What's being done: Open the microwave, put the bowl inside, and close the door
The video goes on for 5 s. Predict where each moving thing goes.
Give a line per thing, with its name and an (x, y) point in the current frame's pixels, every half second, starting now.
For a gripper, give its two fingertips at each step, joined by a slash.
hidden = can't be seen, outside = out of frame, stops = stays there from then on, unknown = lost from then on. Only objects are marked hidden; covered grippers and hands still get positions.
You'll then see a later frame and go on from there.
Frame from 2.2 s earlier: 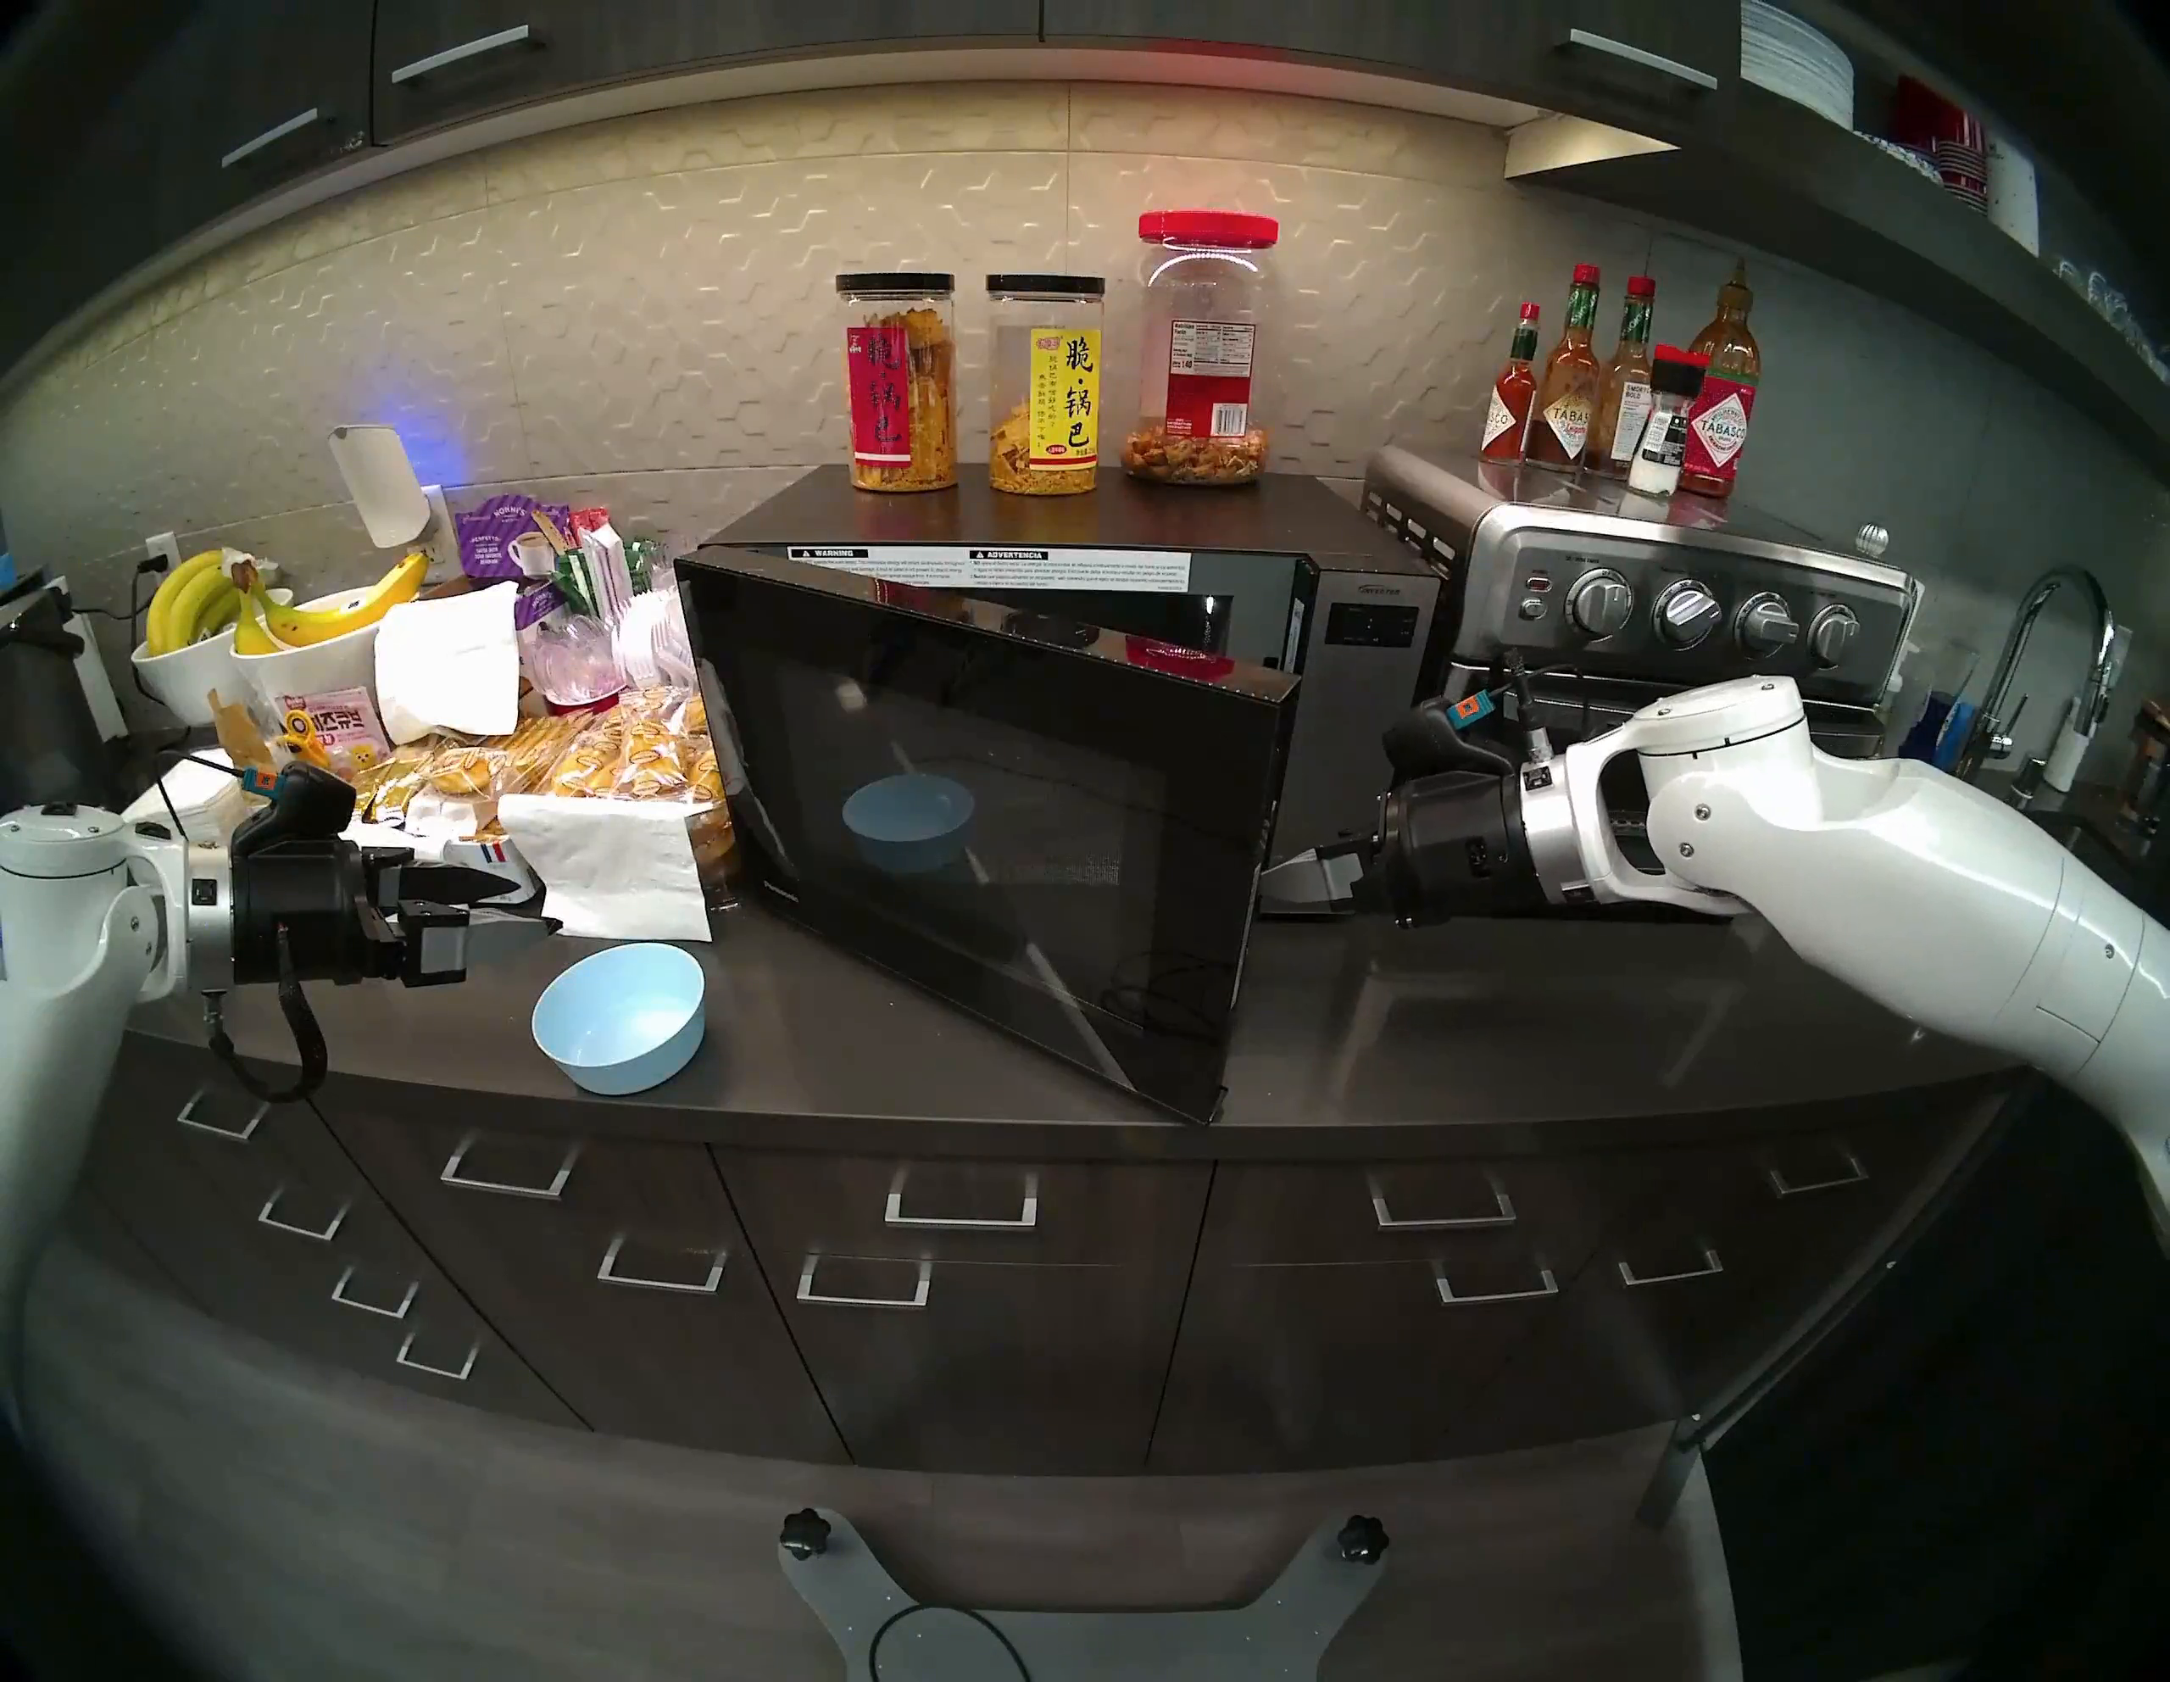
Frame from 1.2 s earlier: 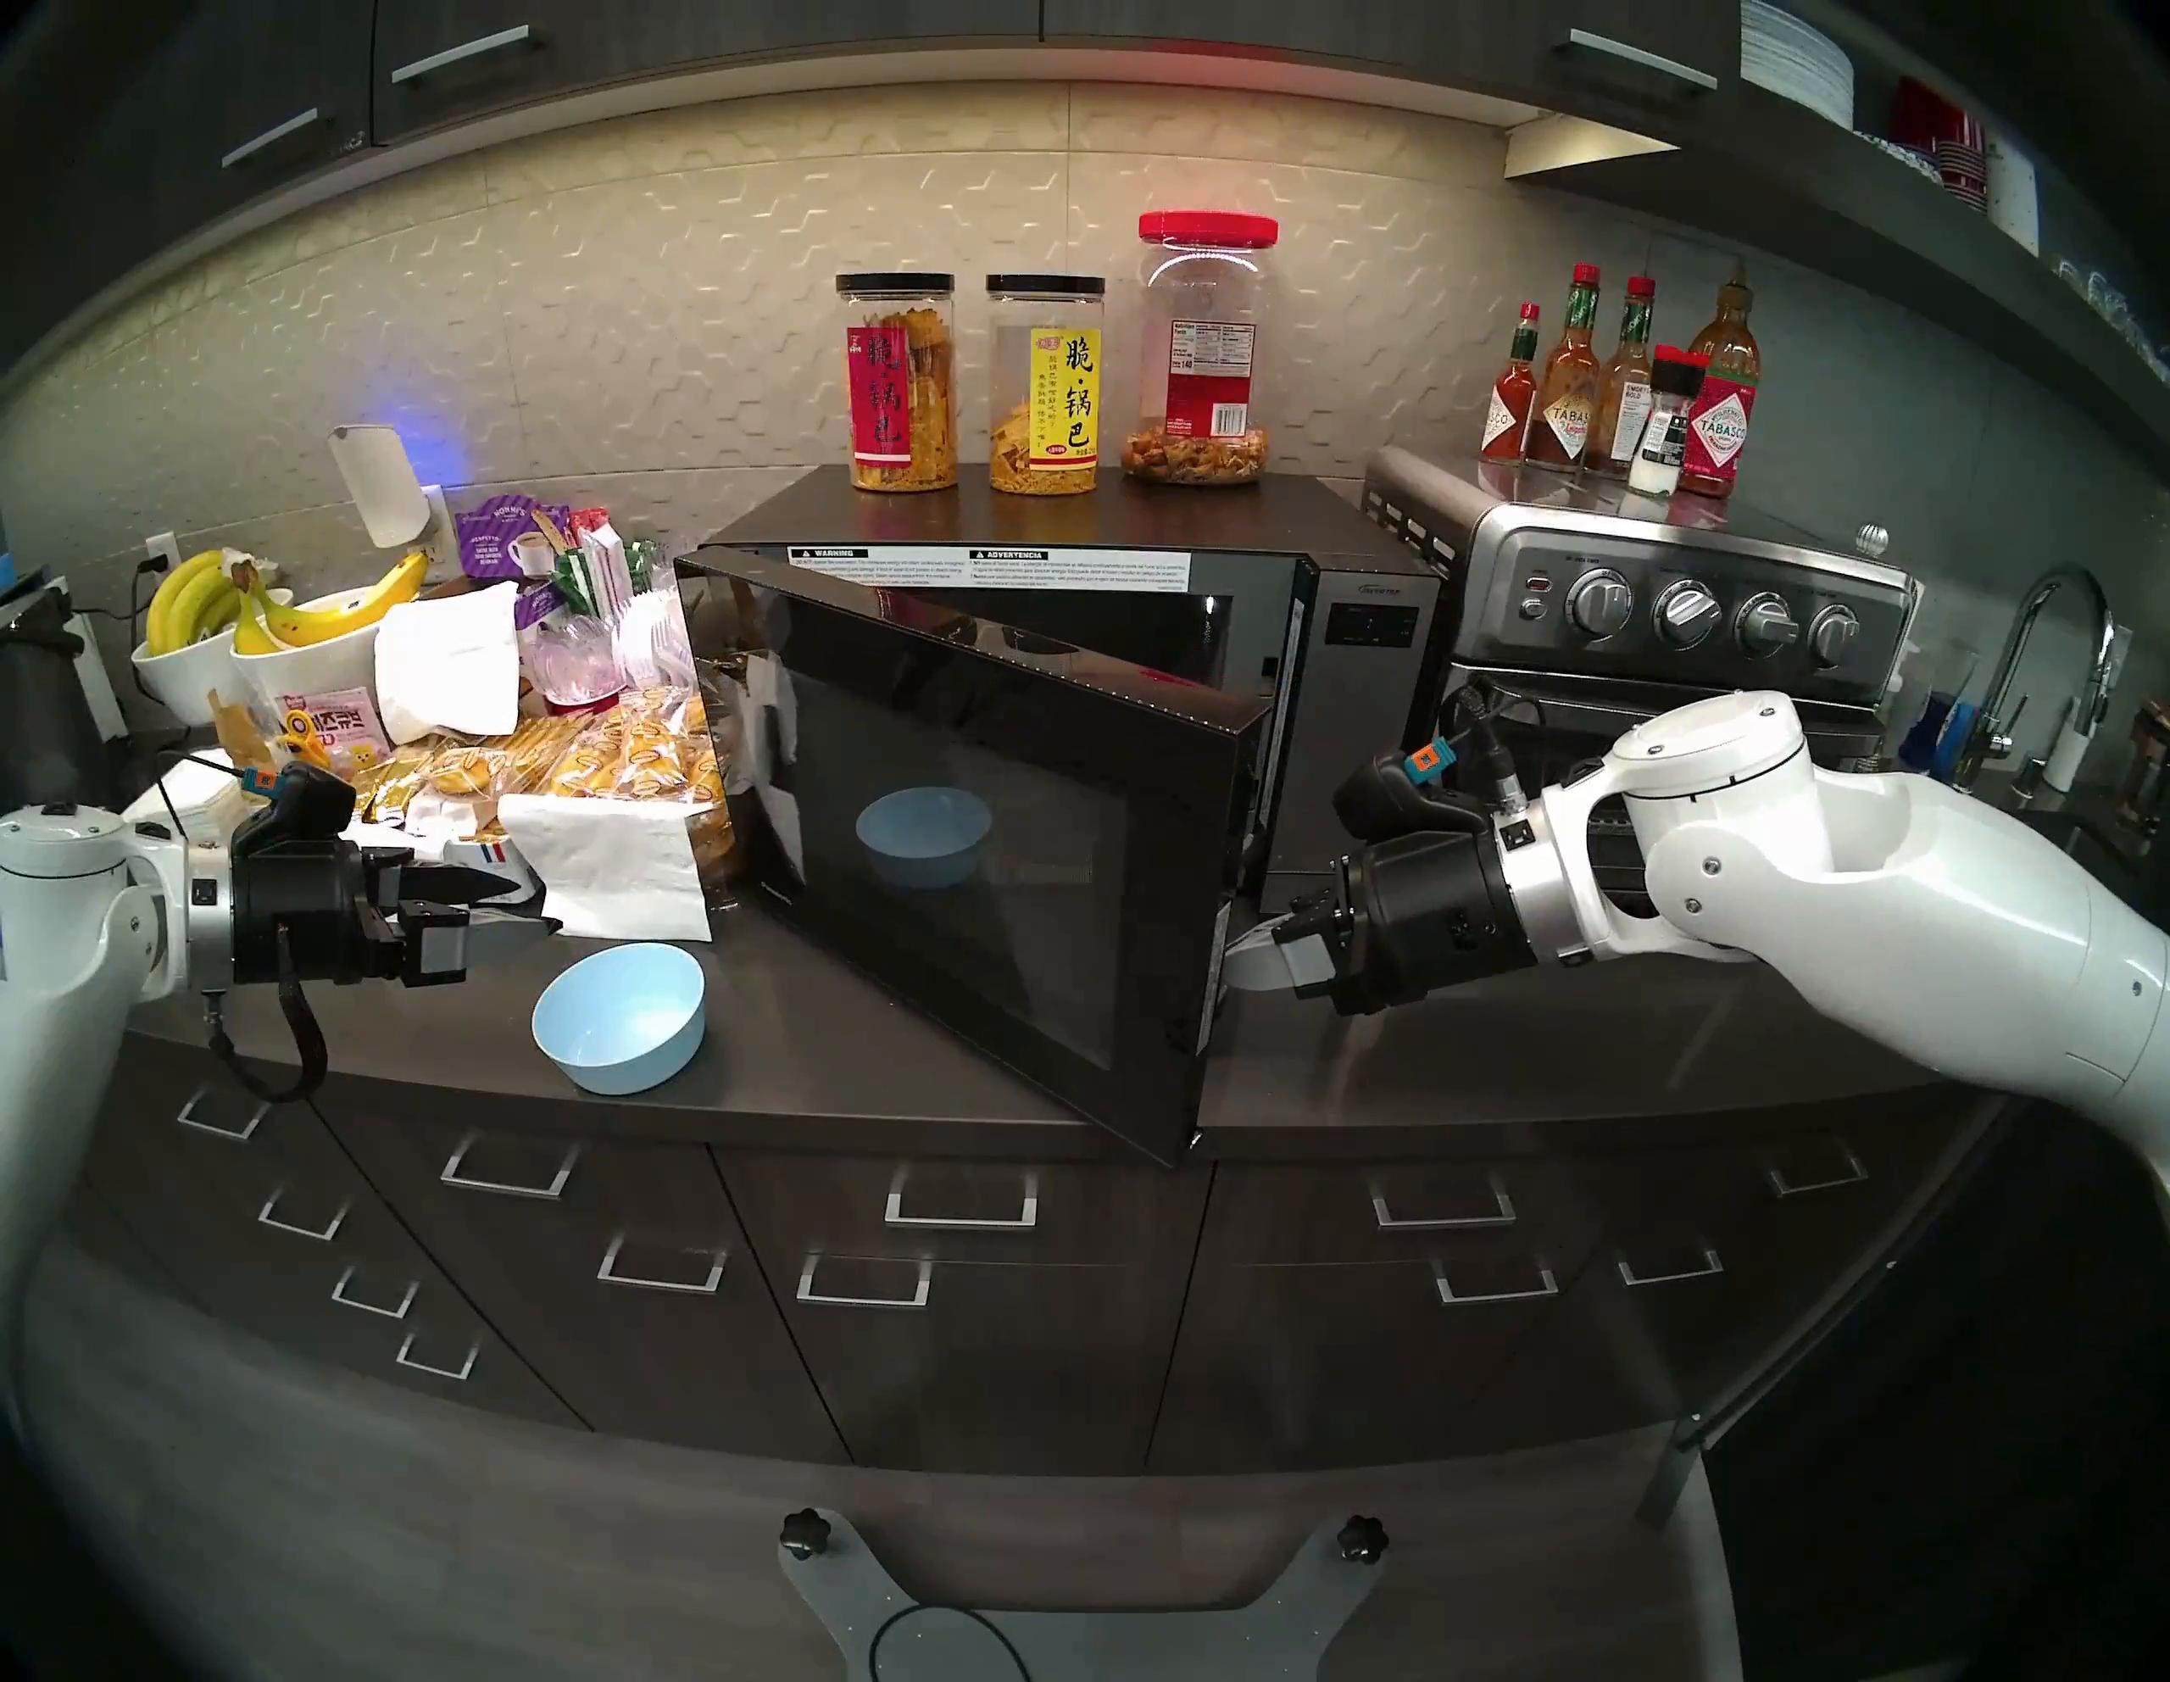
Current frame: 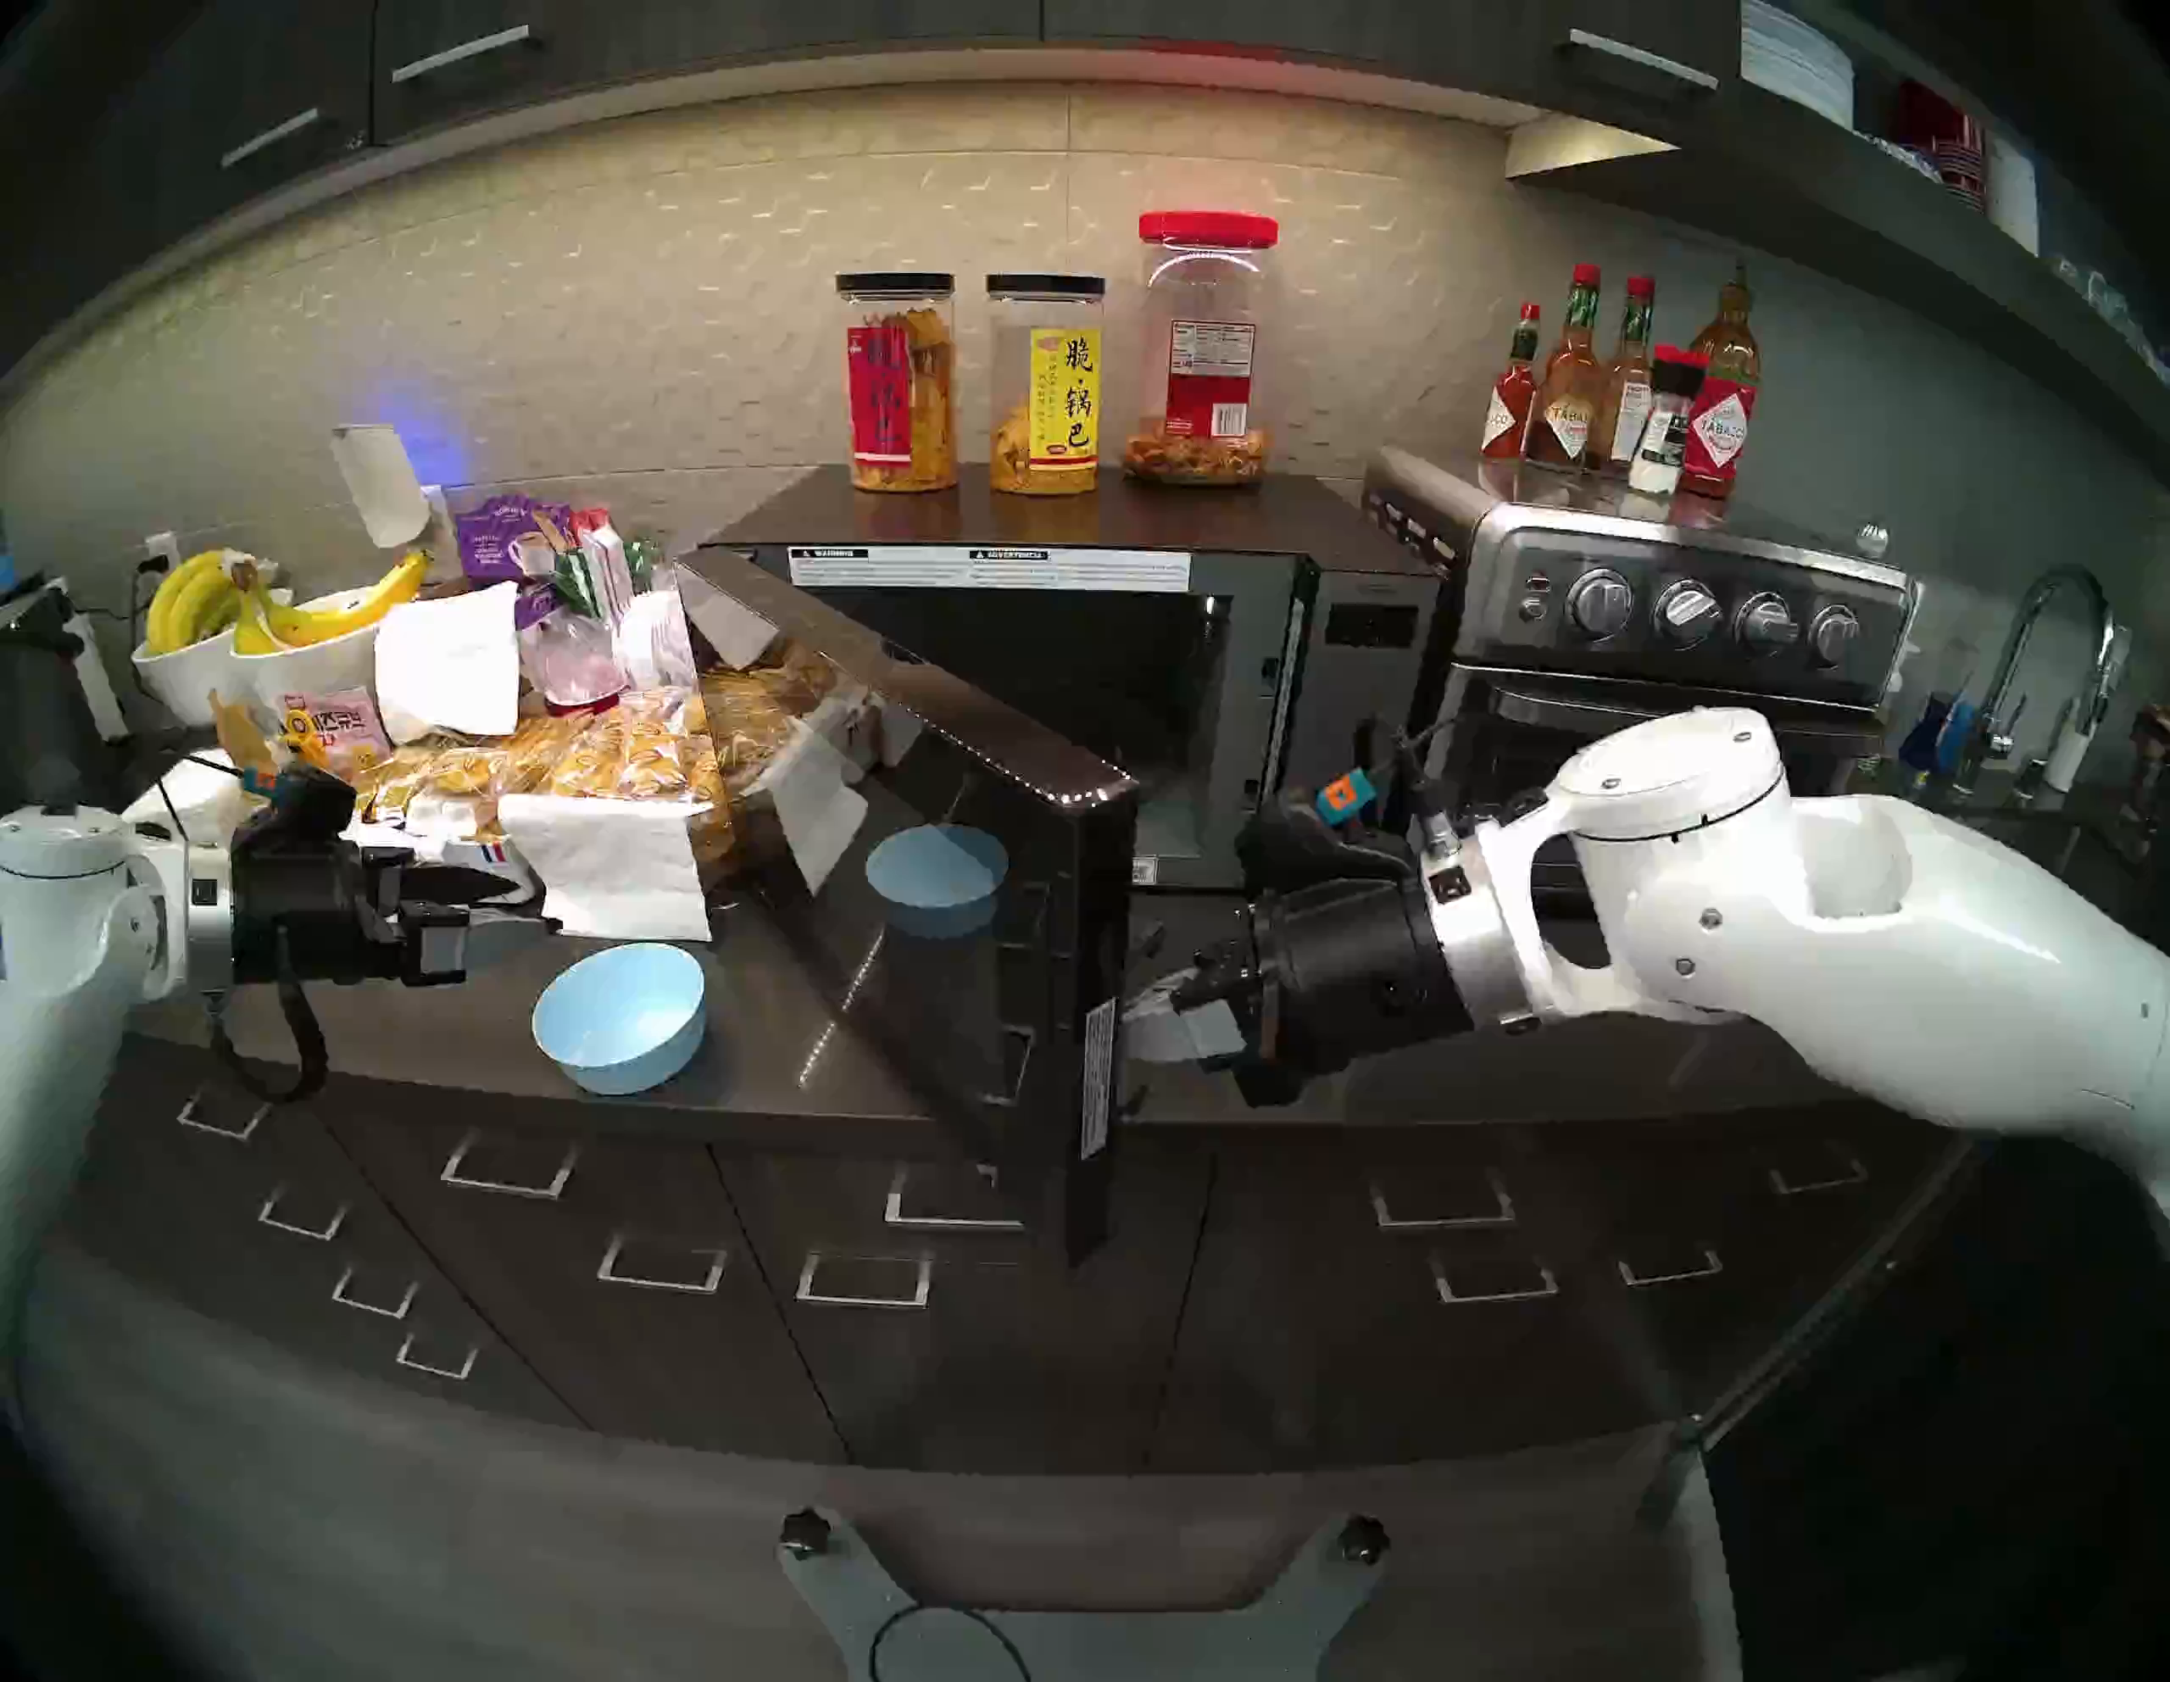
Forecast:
black microwave door: (881, 861) (854, 871) (824, 882) (858, 869) (889, 856) (916, 844) (885, 861) (810, 885) (861, 868) (907, 848) (925, 838)
robot's right gripper: (1101, 1045)/(1099, 1048) (1062, 1075)/(1060, 1078) (1018, 1098)/(1016, 1102) (1056, 1064)/(1053, 1067) (1148, 989)/(1147, 991) (1163, 991)/(1161, 993) (1119, 1056)/(1117, 1059) (1032, 1241)/(1032, 1244) (947, 1267)/(946, 1272) (1041, 1177)/(1040, 1180) (1164, 1095)/(1163, 1097)

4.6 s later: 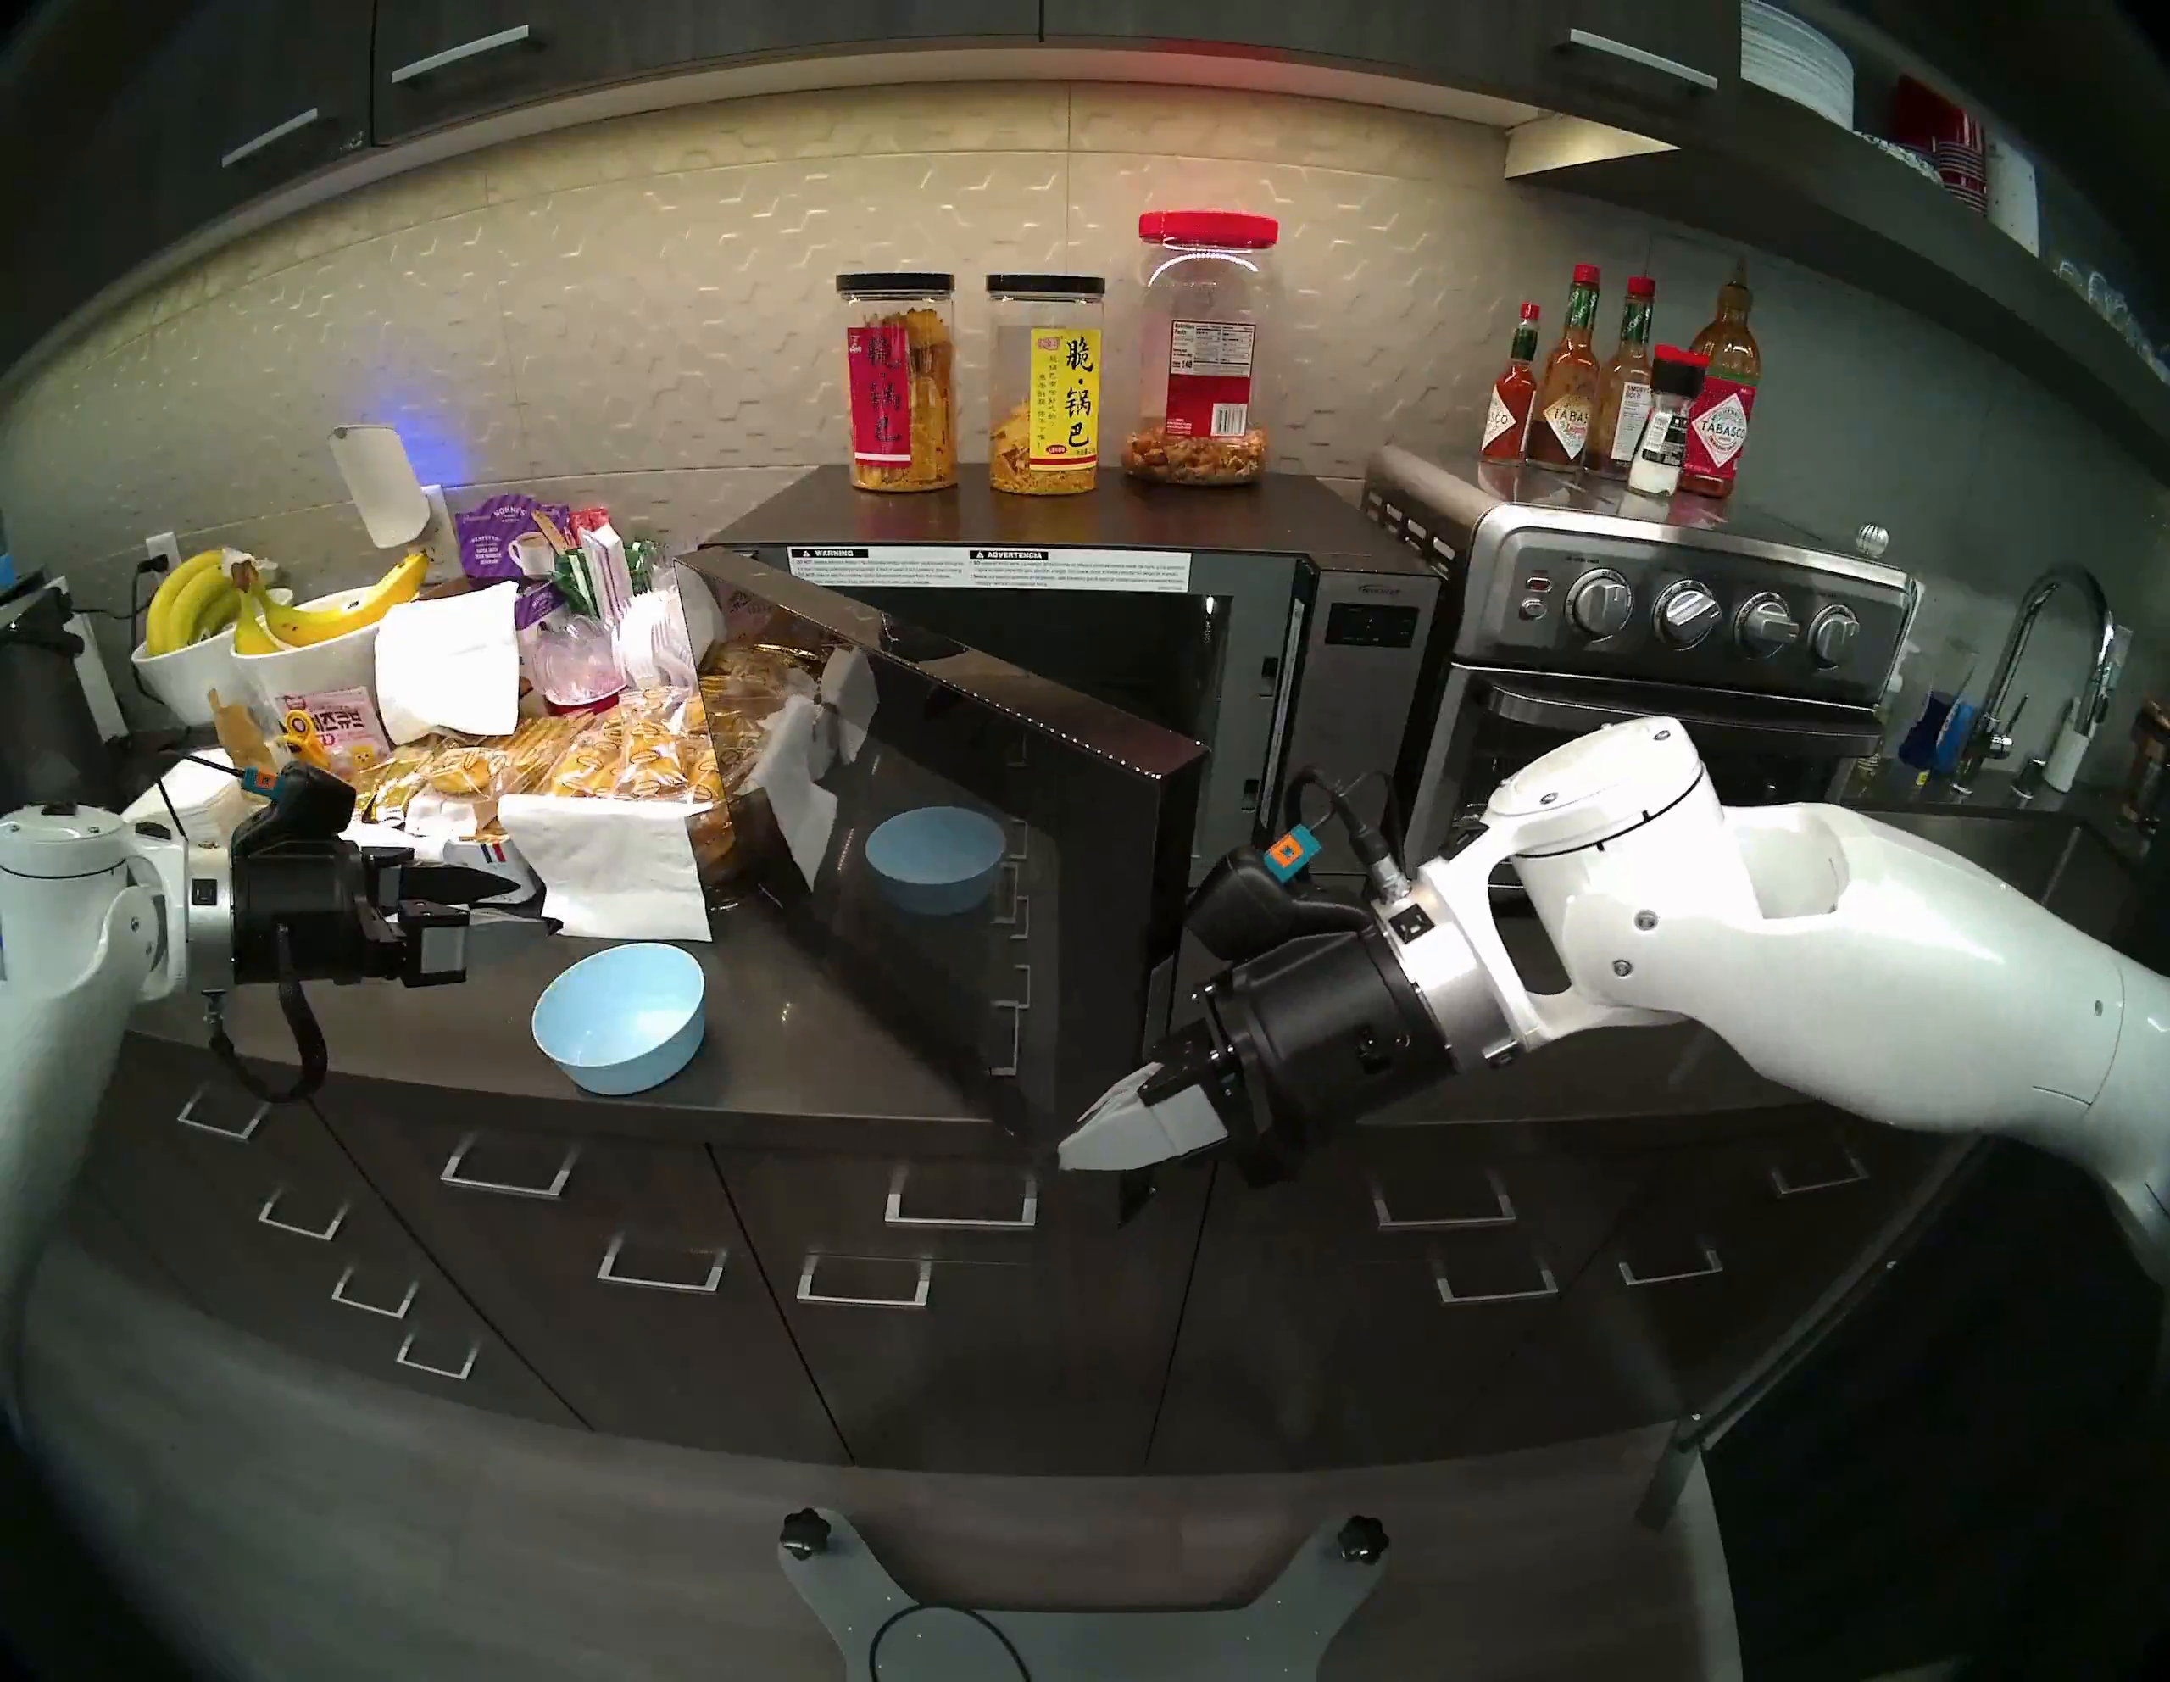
black microwave door: (916, 844) (927, 837) (936, 831) (931, 834) (887, 857) (788, 891) (713, 905) (617, 921) (542, 922) stops
light blue bowl: (620, 1017) (620, 1017) (620, 1017) (620, 1017) (620, 1017) (620, 1017) (620, 1017) hidden (570, 1011) stops
robot's right gripper: (1067, 1160)/(1066, 1164) (1189, 1082)/(1188, 1084) (1264, 1036)/(1264, 1037) (1189, 993)/(1188, 995) (1061, 1049)/(1060, 1052) (934, 1147)/(933, 1150) (831, 1198)/(830, 1202) (755, 1228)/(752, 1232) (790, 1212)/(787, 1215) (864, 1175)/(862, 1178) (992, 1094)/(991, 1097)

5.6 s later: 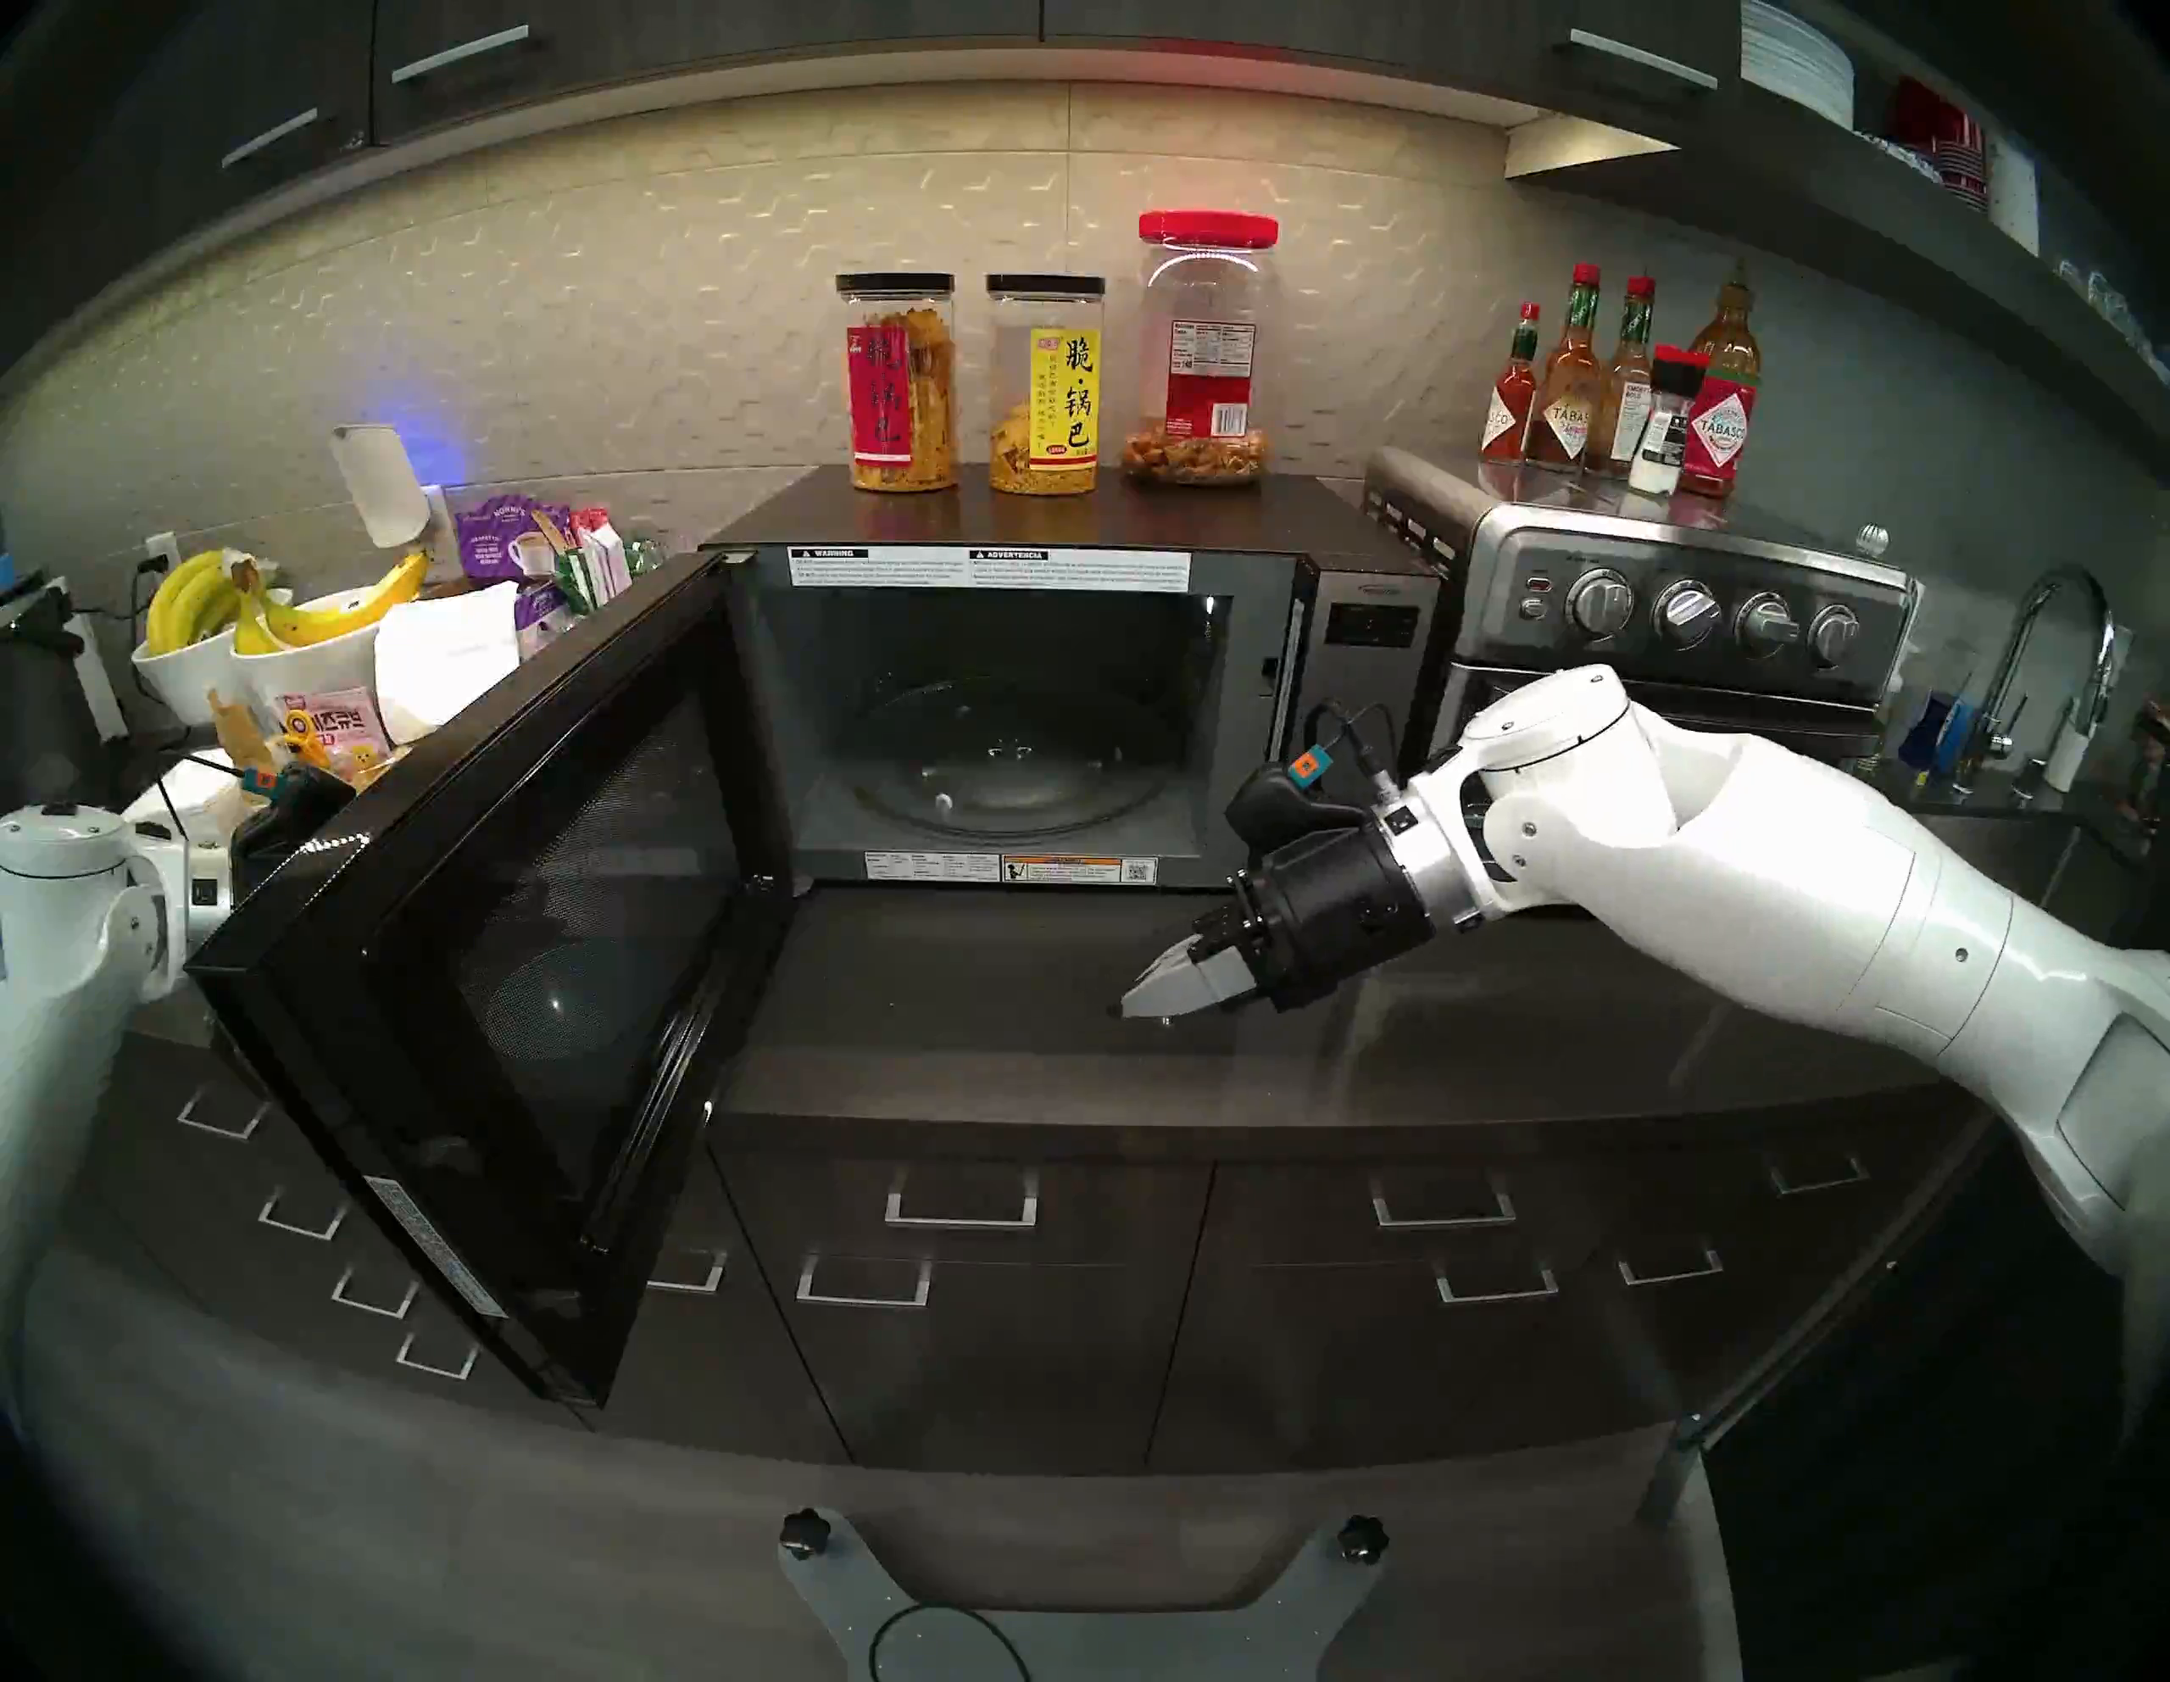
robot's left gripper: (510, 888)/(553, 924) (510, 888)/(553, 923) (510, 888)/(553, 923) (510, 888)/(553, 923) (510, 888)/(553, 923) (510, 888)/(553, 923) (510, 888)/(553, 923) (501, 891)/(544, 925) (479, 898)/(523, 927) (427, 931)/(472, 960) (448, 948)/(493, 972)
robot's right gripper: (1127, 1013)/(1127, 1015) (1178, 993)/(1178, 1022) (1191, 938)/(1188, 1005) (1182, 910)/(1160, 975) stops

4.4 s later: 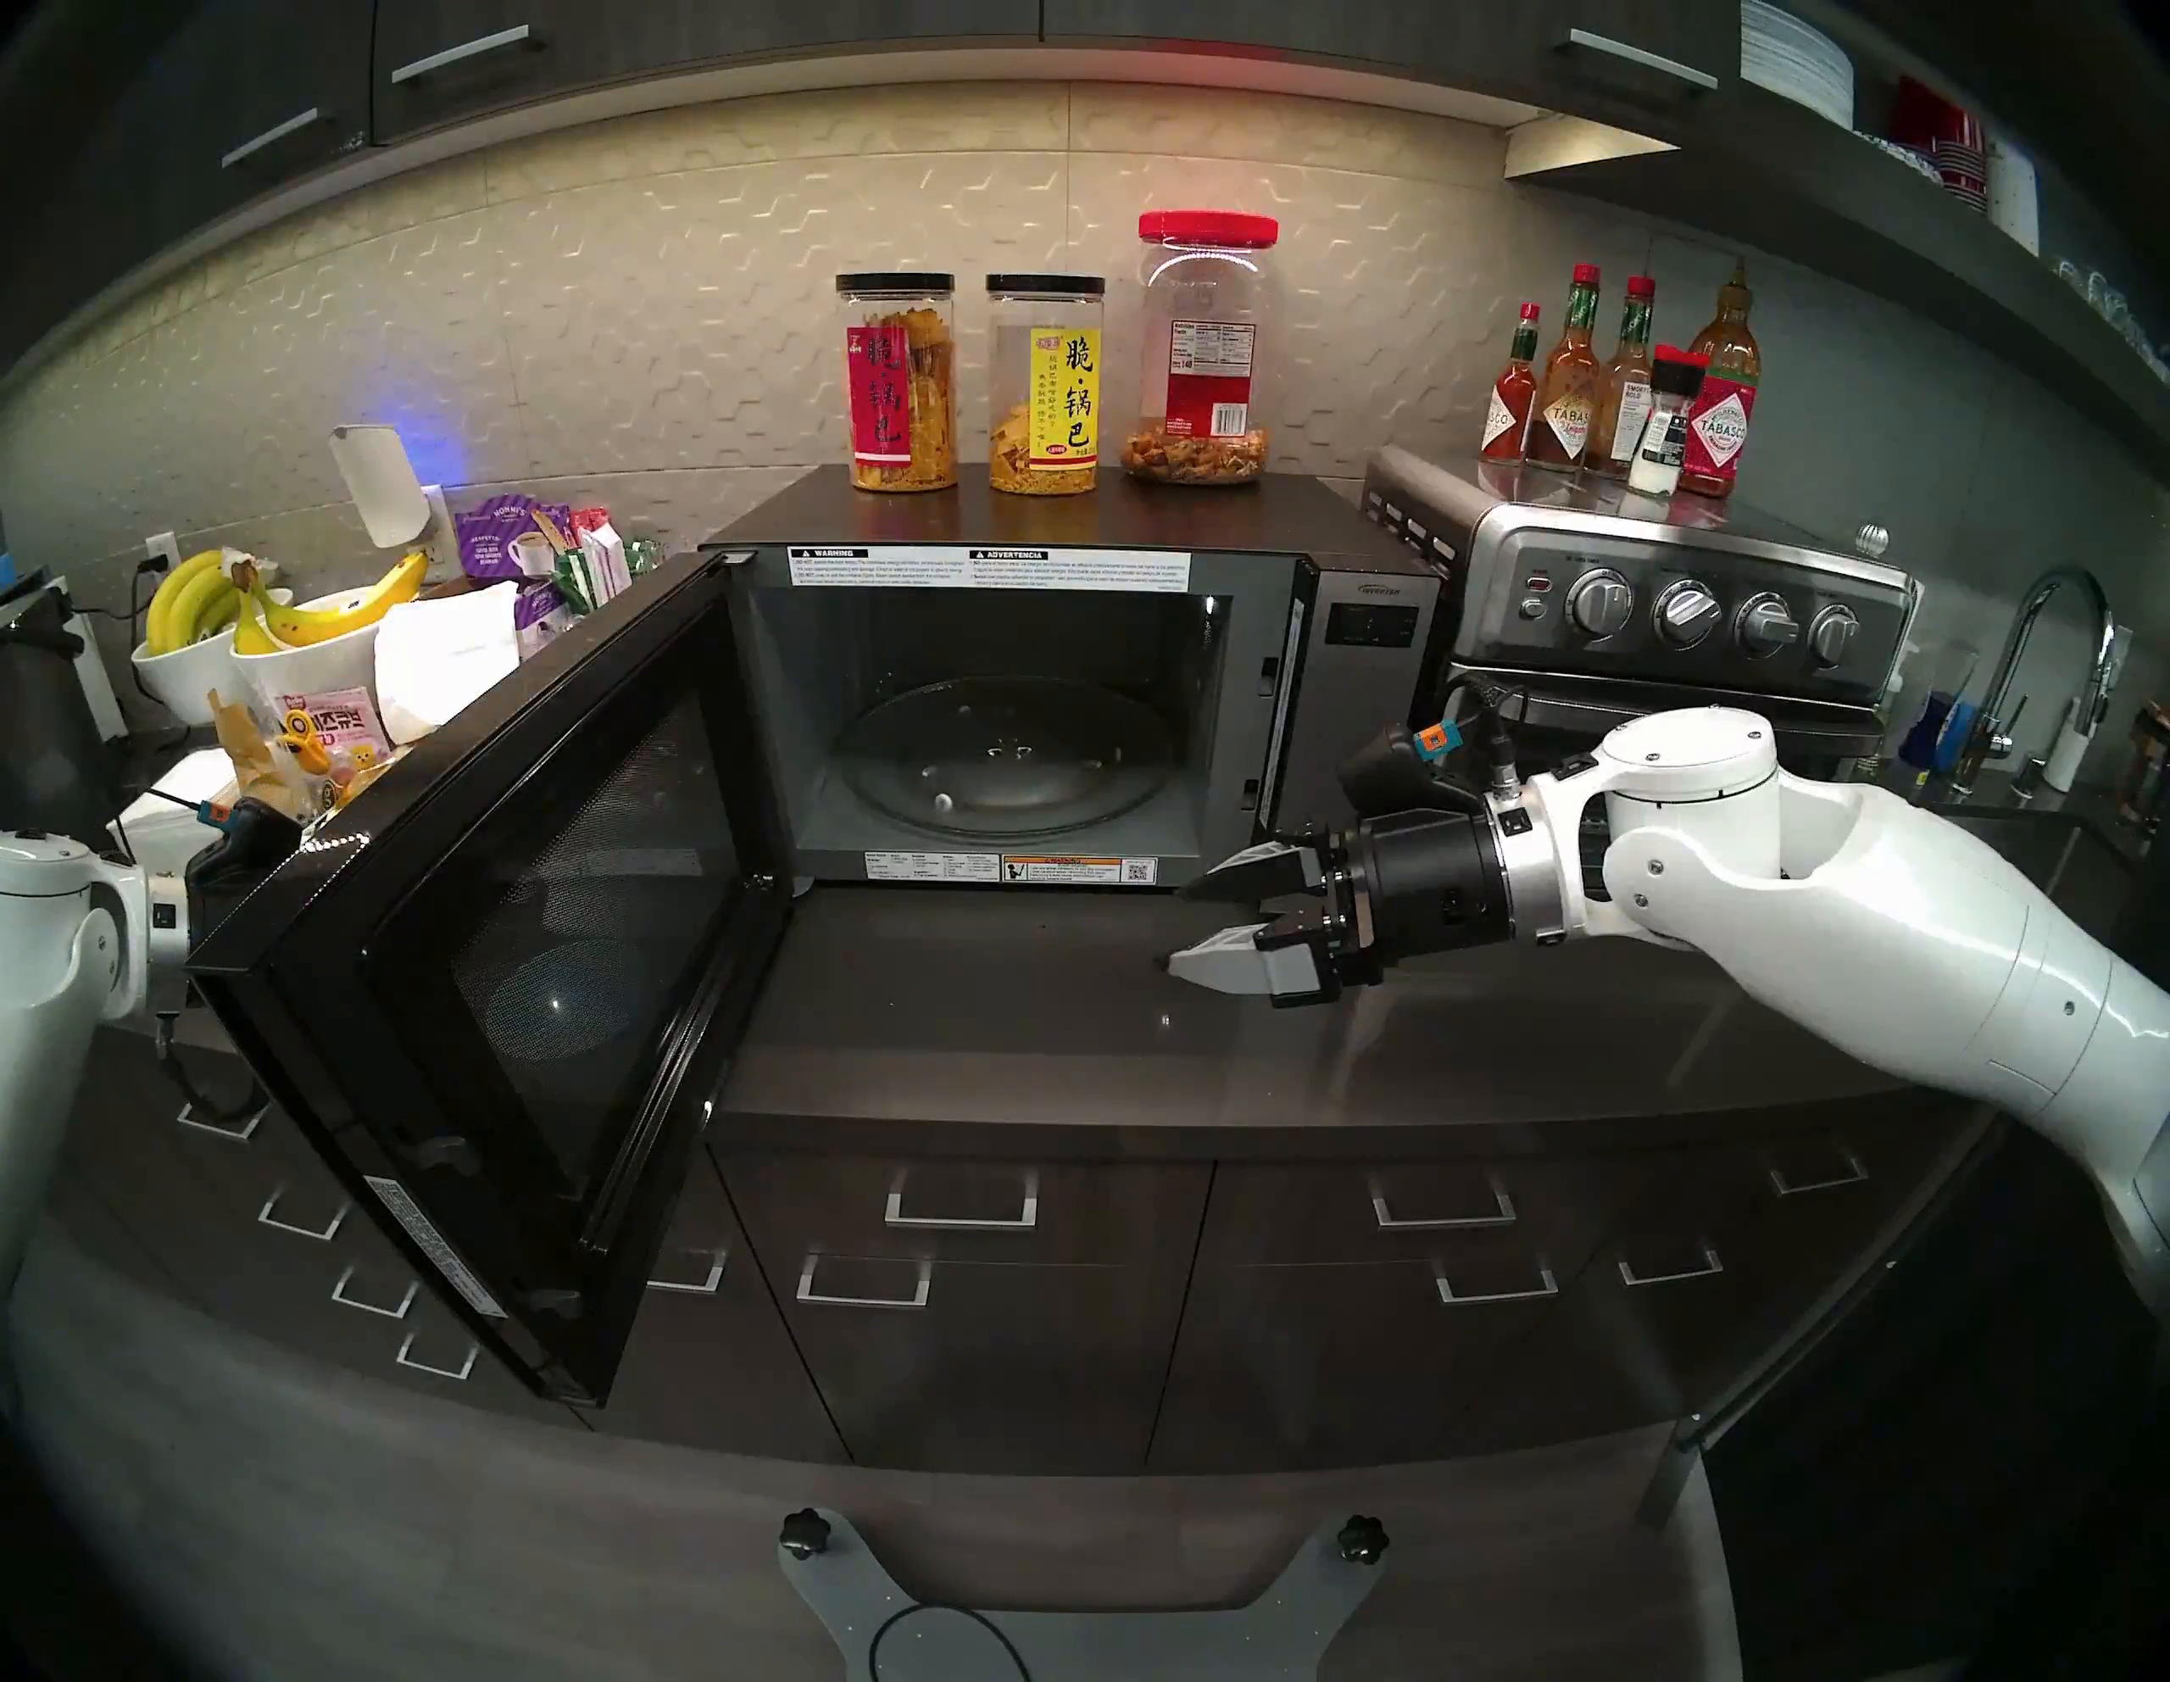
light blue bowl: (570, 1011) (570, 1011) (570, 1011) (570, 1011) (570, 1011) (570, 1011) (568, 1010) (565, 1008) (558, 1004) (533, 988) (508, 972)
robot's left gripper: (434, 927)/(479, 956) (444, 940)/(488, 967) (455, 960)/(501, 979) (476, 972)/(521, 990) (490, 980)/(539, 996) (480, 974)/(537, 989) (498, 970)/(546, 983) (515, 969)/(543, 976) (515, 976)/(543, 984) (531, 977)/(533, 978) (480, 959)/(482, 959)

